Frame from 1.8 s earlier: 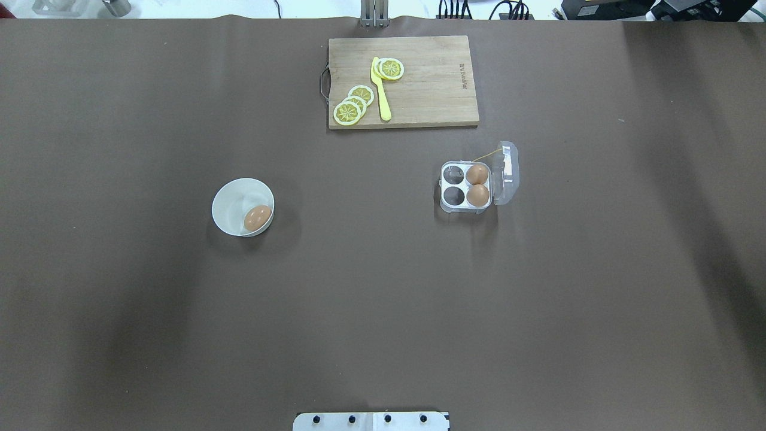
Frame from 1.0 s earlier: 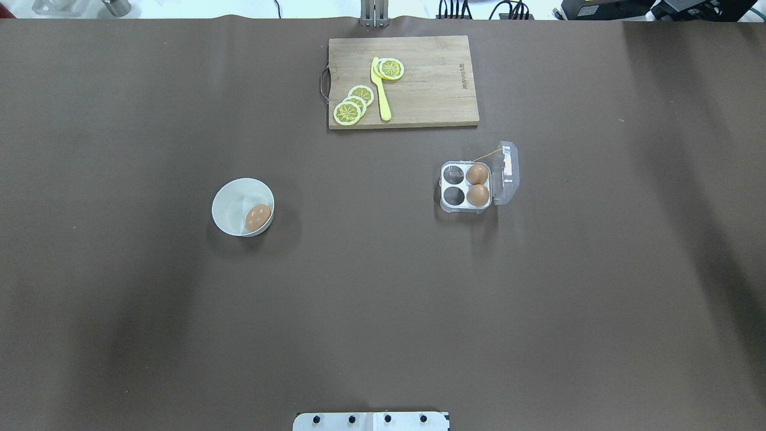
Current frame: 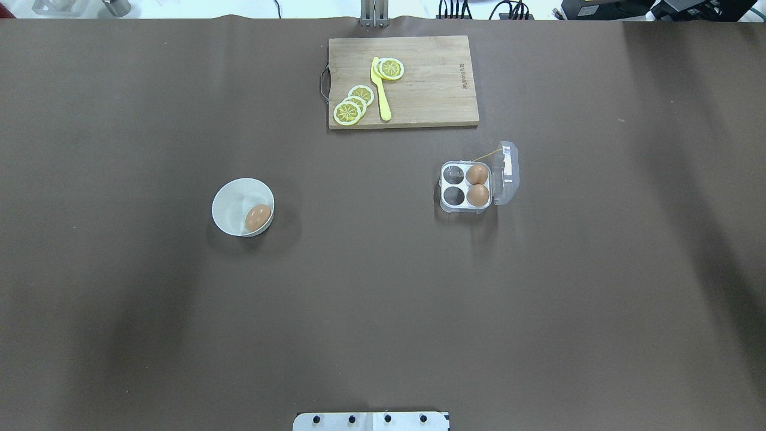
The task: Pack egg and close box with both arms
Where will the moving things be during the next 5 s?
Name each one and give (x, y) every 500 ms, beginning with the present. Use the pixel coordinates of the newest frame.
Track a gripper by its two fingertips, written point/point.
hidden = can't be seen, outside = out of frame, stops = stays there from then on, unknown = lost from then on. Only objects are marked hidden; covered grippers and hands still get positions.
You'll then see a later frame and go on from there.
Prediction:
robot's left gripper: outside outside outside outside (10, 105)/(63, 108) (114, 159)/(164, 159) (179, 182)/(222, 186) (207, 197)/(246, 202) (214, 200)/(252, 206) (222, 206)/(261, 212) (227, 212)/(266, 219)

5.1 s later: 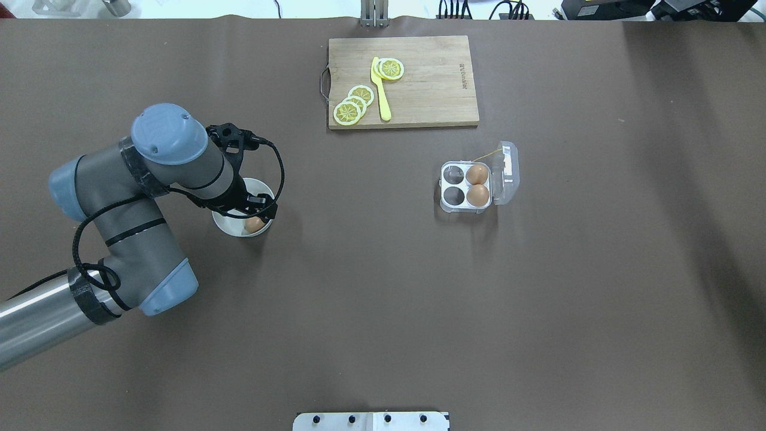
brown egg: (256, 220) (254, 221) (251, 221) (247, 221) (245, 219) (240, 210) (262, 185) (335, 169) (396, 163) (443, 160) hidden
robot's left gripper: (228, 213)/(267, 219) (232, 215)/(268, 222) (234, 216)/(267, 222) (234, 217)/(266, 223) (240, 218)/(261, 223) (237, 207)/(258, 211) (253, 182)/(275, 183) (328, 162)/(350, 159) (408, 161)/(430, 157) (441, 164)/(464, 161) (451, 170)/(473, 167)
robot's right gripper: outside outside outside outside outside outside outside outside outside (756, 151)/outside (752, 149)/outside

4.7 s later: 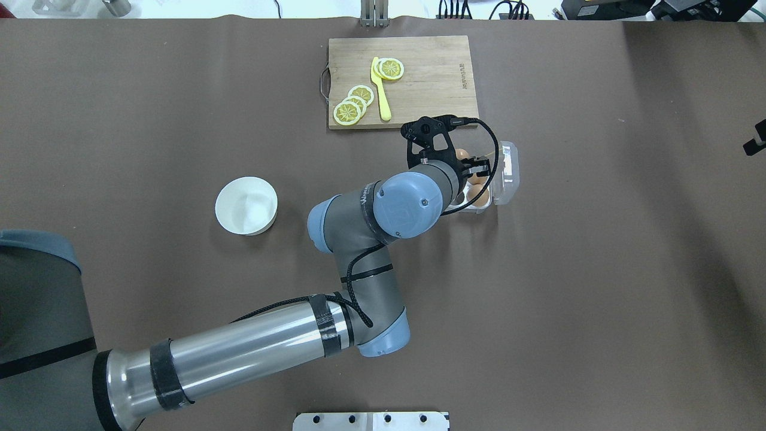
brown egg: (461, 159) hidden hidden hidden hidden (454, 195) stops
robot's left gripper: (449, 166)/(472, 163) (450, 172)/(472, 169) (450, 180)/(472, 178) (446, 179)/(476, 177) (439, 175)/(483, 172) (402, 158)/(446, 155) (296, 132)/(344, 129) (230, 121)/(281, 116) (216, 118)/(266, 115) stops
robot's right gripper: (754, 150)/outside (752, 149)/outside (752, 148)/outside (751, 148)/outside (748, 146)/outside (719, 131)/(764, 137) (654, 128)/(700, 134) (581, 160)/(612, 165) (560, 172)/(560, 172) (537, 173)/(537, 173) (520, 175)/(520, 175)

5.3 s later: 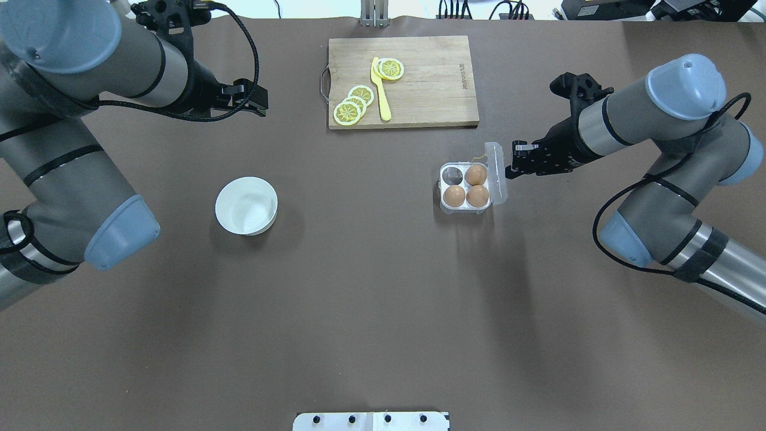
robot's left gripper: (212, 115)/(263, 111) (211, 114)/(262, 110) (205, 111)/(256, 107) (166, 112)/(217, 109) (45, 91)/(99, 97) outside outside outside outside outside outside
robot's right gripper: (508, 174)/(508, 174) (476, 177)/(476, 177) (451, 177)/(451, 177) (468, 143)/(481, 148) (552, 96)/(598, 110) (703, 114)/(754, 104) outside outside outside outside outside

